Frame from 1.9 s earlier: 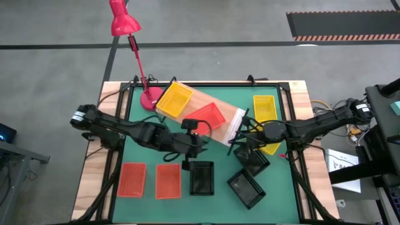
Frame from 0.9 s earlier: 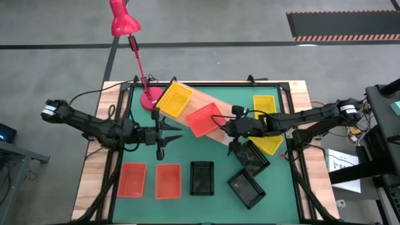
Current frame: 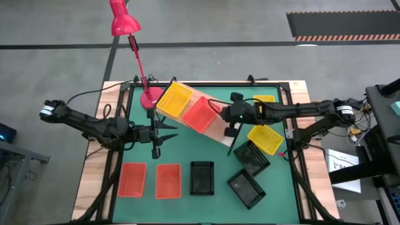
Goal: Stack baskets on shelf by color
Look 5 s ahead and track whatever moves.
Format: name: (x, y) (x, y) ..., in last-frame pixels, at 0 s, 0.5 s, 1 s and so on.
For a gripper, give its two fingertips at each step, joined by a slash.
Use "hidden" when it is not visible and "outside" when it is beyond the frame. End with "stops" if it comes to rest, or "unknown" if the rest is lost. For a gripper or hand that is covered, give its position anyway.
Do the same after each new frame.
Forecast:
robot's left gripper: (177, 128)/(177, 133) (177, 128)/(177, 133) (177, 128)/(178, 133) (177, 128)/(178, 133) (177, 128)/(178, 133) (177, 128)/(178, 133) (173, 135)/(173, 139) (164, 132)/(164, 137) stops
robot's right gripper: (219, 113)/(219, 113) (215, 118)/(215, 118) (214, 114)/(214, 114) (212, 116)/(212, 116) (212, 116)/(212, 116) (212, 131)/(212, 131) (210, 152)/(210, 152) (202, 169)/(202, 169) (208, 179)/(208, 179) (208, 190)/(208, 188) (204, 196)/(203, 189)

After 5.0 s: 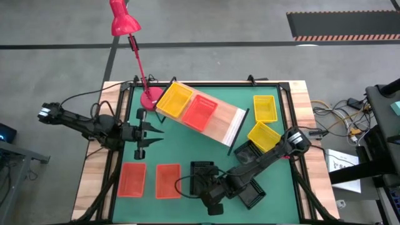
black plastic basket: (202, 178) (202, 178) (201, 178) (201, 171) (205, 154) (210, 137) (220, 121) (224, 123) (229, 120) (227, 120) (225, 121)
robot's right gripper: (204, 196)/(203, 189) (202, 197)/(202, 191) (203, 196)/(203, 193) (201, 196)/(201, 195) (200, 194)/(200, 194) (207, 159)/(207, 159) (215, 138)/(215, 138) (219, 138)/(219, 138) (223, 135)/(223, 135) (221, 135)/(221, 135) (219, 135)/(219, 135)

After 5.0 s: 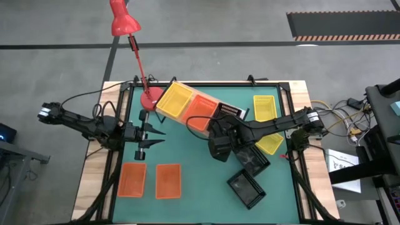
robot's left gripper: (164, 134)/(164, 139) (165, 134)/(164, 139) (165, 134)/(164, 139) (172, 139)/(172, 144) (190, 146)/(190, 147) (198, 131)/(198, 131) (198, 127)/(198, 127) (198, 128)/(198, 128) (191, 142)/(191, 142) (187, 160)/(187, 160) (186, 176)/(186, 176)
robot's right gripper: (219, 135)/(219, 135) (218, 136)/(219, 133) (215, 139)/(218, 133) (214, 138)/(214, 137) (219, 146)/(219, 146) (220, 150)/(220, 150) (220, 149)/(220, 148) (222, 153)/(222, 153) (224, 171)/(224, 171) (223, 180)/(223, 180) (229, 177)/(229, 177)

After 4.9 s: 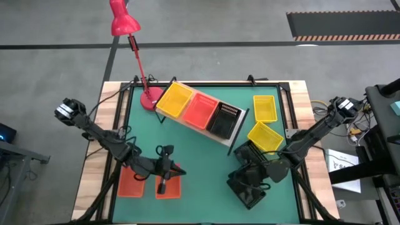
red plastic basket: (168, 181) (168, 181) (168, 181) (168, 181) (168, 181) (168, 181) (168, 180) (169, 184) (192, 187) (198, 161) (199, 120)
robot's left gripper: (186, 174)/(186, 174) (177, 188)/(177, 188) (175, 199)/(174, 199) (177, 197)/(176, 206) (175, 199)/(175, 207) (171, 194)/(171, 202) (171, 197)/(171, 198) (171, 200)/(171, 200) (185, 201)/(185, 201) (187, 177)/(187, 177) (189, 134)/(189, 134)
robot's right gripper: (228, 177)/(228, 177) (230, 179)/(230, 179) (225, 175)/(225, 175) (222, 165)/(222, 165) (224, 164)/(224, 164) stops

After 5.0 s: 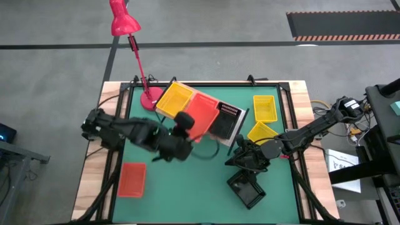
red plastic basket: (199, 120) (201, 108) (202, 106) (201, 108) stops
robot's left gripper: (189, 134)/(189, 134) (194, 120)/(194, 120) (197, 117)/(197, 117) (196, 120)/(196, 120) (195, 120)/(195, 121) (196, 119)/(195, 122) (196, 125)/(194, 129) (192, 153)/(191, 157) (180, 173)/(180, 178) (173, 175)/(173, 179) (177, 179)/(177, 183)
robot's right gripper: (225, 164)/(225, 164) (225, 164)/(225, 164) (225, 164)/(225, 164) (225, 164)/(225, 164) (225, 164)/(225, 164) (225, 164)/(225, 164) (225, 164)/(225, 164) (226, 164)/(226, 164) (226, 164)/(226, 164) (226, 164)/(226, 164) (235, 184)/(235, 184)

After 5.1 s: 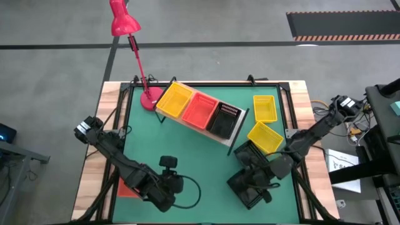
black plastic basket: (246, 189) (246, 189) (246, 189) (246, 189) (246, 189) (245, 190) (232, 192) (226, 163) (223, 124) (226, 114) (226, 114)
robot's left gripper: (180, 180)/(180, 184) (187, 176)/(186, 180) (187, 177)/(187, 181) (187, 177)/(187, 181) (187, 177)/(186, 181) (187, 173)/(186, 177) (184, 164)/(184, 167) (177, 143)/(178, 147) (174, 140)/(175, 144) stops
robot's right gripper: (236, 188)/(236, 188) (239, 200)/(239, 200) (251, 206)/(251, 206) (260, 207)/(257, 201) (262, 205)/(259, 199) (257, 206)/(257, 206) (244, 215)/(244, 215) (231, 174)/(231, 174) (220, 141)/(220, 141) (226, 131)/(226, 131) (227, 132)/(227, 132)

